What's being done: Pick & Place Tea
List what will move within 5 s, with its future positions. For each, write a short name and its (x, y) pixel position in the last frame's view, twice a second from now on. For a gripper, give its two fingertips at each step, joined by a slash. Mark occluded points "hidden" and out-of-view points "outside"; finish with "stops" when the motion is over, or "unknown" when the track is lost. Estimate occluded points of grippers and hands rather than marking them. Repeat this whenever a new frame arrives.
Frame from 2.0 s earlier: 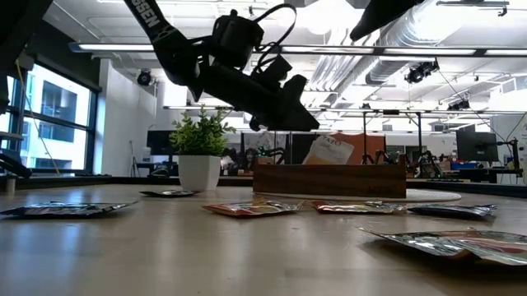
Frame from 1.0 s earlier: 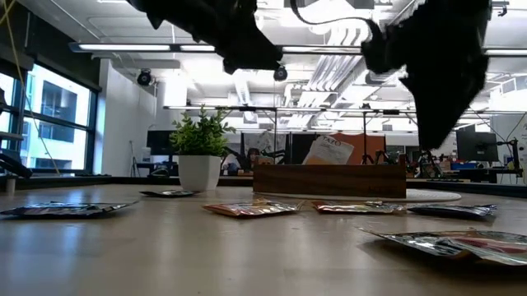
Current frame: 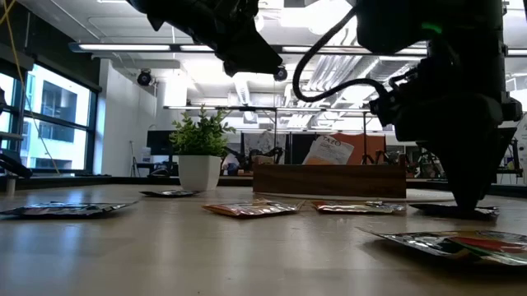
black tea packet: (455, 211) (476, 212) (479, 212) (478, 211) (478, 211) (477, 211) (473, 212) (378, 150) (357, 137) (370, 154) (377, 170)
orange tea packet: (358, 207) (358, 207) (358, 207) (358, 207) (358, 207) (358, 207) (358, 207) (338, 205) (329, 204) stops
robot's left gripper: (279, 70)/(281, 62) (279, 70)/(281, 62) (279, 70)/(281, 62) (278, 71)/(281, 63) (278, 71)/(281, 63) (278, 71)/(281, 63) (277, 73)/(280, 65) (269, 58)/(272, 49) (251, 58)/(252, 49) stops
robot's right gripper: (470, 209)/(479, 198) (498, 217)/(499, 206) (497, 194)/(495, 195) (494, 172)/(492, 181) (486, 197)/(487, 204) (491, 212)/(489, 218) (488, 220)/(488, 220) (377, 125)/(377, 125) (366, 108)/(366, 108) (381, 134)/(381, 134) (372, 124)/(373, 122)

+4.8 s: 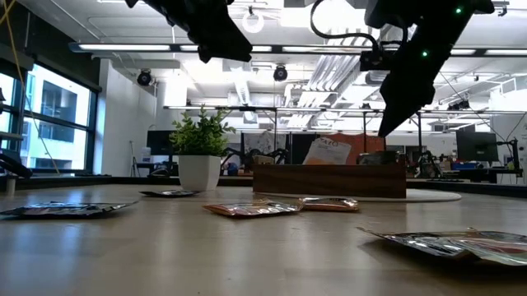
black tea packet: hidden hidden hidden hidden (512, 215) (371, 115) (376, 142) (379, 158) hidden hidden hidden
robot's left gripper: (250, 58)/(251, 49) (250, 58)/(251, 49) (250, 59)/(252, 48) (250, 59)/(253, 49) (251, 55)/(252, 42) (246, 59)/(247, 46) (242, 65)/(242, 53) (241, 69)/(243, 59) stops
robot's right gripper: (380, 137)/(382, 134) (393, 73)/(382, 86) outside outside outside/(522, 208) (366, 100)/(366, 100) (368, 133)/(368, 133) (378, 147)/(367, 144) (378, 146)/(363, 139) (382, 141)/(366, 133) (371, 102)/(359, 94)

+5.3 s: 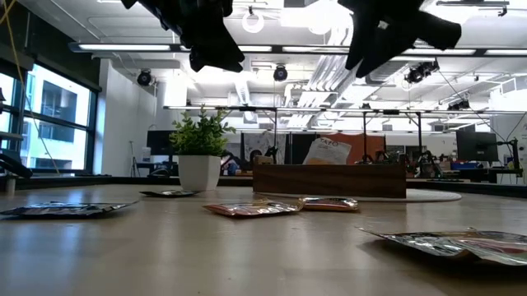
orange tea packet: (329, 204) (329, 204) (329, 204) (329, 204) (326, 198) (314, 168) (302, 138) (288, 129) (282, 151) (288, 162) hidden
robot's left gripper: (241, 69)/(243, 59) (241, 69)/(243, 59) (241, 69)/(243, 59) (247, 63)/(249, 52) (229, 58)/(227, 44) (194, 53)/(186, 34) outside (163, 0)/outside (164, 4)/outside stops
robot's right gripper: (358, 78)/(349, 70) (354, 72)/(344, 66) (349, 68)/(340, 64) (332, 97)/(329, 101) (324, 164)/(326, 164) (330, 213)/(333, 210) (313, 170)/(313, 170) (296, 133)/(296, 133) (290, 145)/(290, 145) (291, 152)/(293, 149) (264, 109)/(270, 113)

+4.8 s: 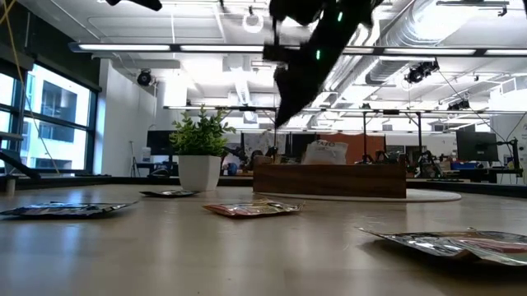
orange tea packet: (253, 209) (253, 209) (254, 206) (262, 186) (274, 153) (282, 145) (287, 153) (288, 157) (282, 162) stops
robot's right gripper: (276, 128)/(279, 125) (269, 157)/(280, 161) (271, 220)/(281, 216) (269, 123)/(269, 123) (272, 118)/(272, 118) (285, 127)/(285, 126) (282, 132)/(282, 132) (285, 142)/(287, 140) (282, 91)/(283, 94) (392, 167)/(372, 173) (456, 179)/(375, 176)

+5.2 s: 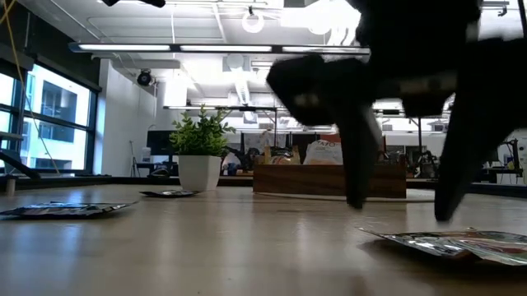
orange and green tea packet: (461, 245) (441, 244) (291, 134) (273, 129) (277, 148) (280, 162) (281, 169) stops
robot's right gripper: (433, 215)/(356, 204) (392, 294)/(367, 287) (256, 138)/(256, 138) (281, 117)/(281, 117) (280, 130)/(280, 130) (285, 146)/(285, 146) (280, 153)/(281, 151) (272, 128)/(276, 120) (448, 50)/(411, 65) outside outside

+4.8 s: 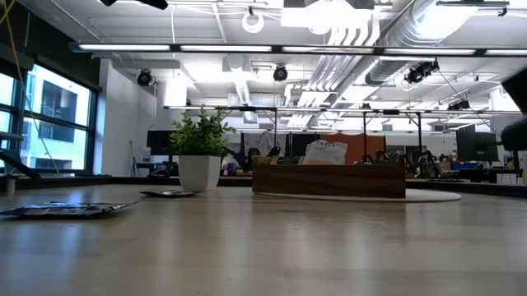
orange tea packet: hidden hidden hidden hidden (279, 150) (284, 156) (289, 161) (287, 168) stops
dark foil tea packet: (66, 210) (66, 210) (66, 210) (66, 210) (66, 210) (66, 210) (66, 210) (66, 210) (66, 210) (66, 210) (80, 210)
robot's left gripper: (168, 6)/outside (168, 6)/outside (169, 6)/outside (167, 10)/outside (162, 15)/(164, 5) (160, 17)/(162, 7) (160, 18)/(162, 7) (154, 30)/(154, 19) (110, 101)/(110, 88) (43, 171)/(26, 158) (40, 216)/(14, 210)
robot's right gripper: outside outside (375, 123)/(375, 123) (282, 95)/(282, 95) (284, 131)/(284, 131) (290, 144)/(290, 144) (292, 150)/(293, 148) (256, 133)/(262, 128) (173, 113)/(179, 117) (137, 149)/(147, 156) (153, 170)/(177, 192)

